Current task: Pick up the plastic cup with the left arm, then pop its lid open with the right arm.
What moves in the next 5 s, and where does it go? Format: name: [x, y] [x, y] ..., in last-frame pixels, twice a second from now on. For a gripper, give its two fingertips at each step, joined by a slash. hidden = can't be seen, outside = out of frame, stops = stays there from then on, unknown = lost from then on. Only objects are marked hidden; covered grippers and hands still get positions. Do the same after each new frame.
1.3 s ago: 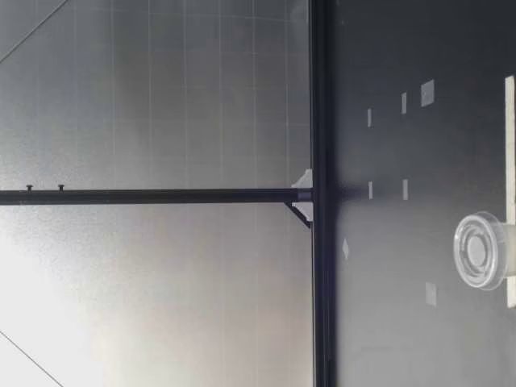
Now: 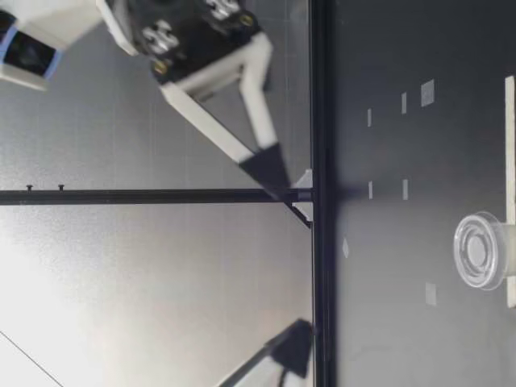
clear plastic cup: [489, 251] [489, 251] [489, 251] [489, 251] [488, 250] [487, 247] [491, 244] [492, 244] [430, 244] [330, 245] [231, 246]
clear plastic lid: [479, 251] [479, 251] [479, 251] [479, 251] [479, 250] [480, 242] [487, 232] [488, 227] [422, 229] [318, 234] [213, 239]
left gripper: [310, 324]/[303, 321] [383, 318]/[366, 312] [455, 312]/[429, 302] [497, 307]/[460, 297] [510, 285]/[472, 284] [514, 261]/[478, 262] [514, 250]/[479, 250] [514, 249]/[479, 253] [457, 247]/[424, 253] [361, 242]/[333, 250] [264, 238]/[241, 247]
right gripper: [283, 199]/[280, 196] [354, 222]/[350, 218] [426, 244]/[419, 239] [451, 244]/[443, 239] [468, 240]/[460, 235] [481, 232]/[473, 228] [491, 222]/[483, 219] [492, 213]/[483, 212] [416, 210]/[428, 212] [294, 210]/[339, 215] [172, 210]/[251, 219]

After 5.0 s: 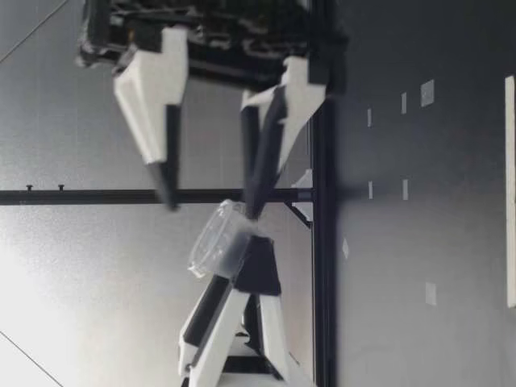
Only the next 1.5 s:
clear plastic cup: [231, 246] [236, 251] [240, 255] [240, 255]
clear plastic lid: [213, 239] [380, 283] [514, 318] [514, 318]
left gripper: [264, 238]/[241, 247] [271, 238]/[241, 254] [276, 239]/[241, 260] [276, 239]/[241, 260]
right gripper: [172, 210]/[251, 219] [84, 138]/[165, 161] [16, 81]/[97, 116] [22, 84]/[103, 117]

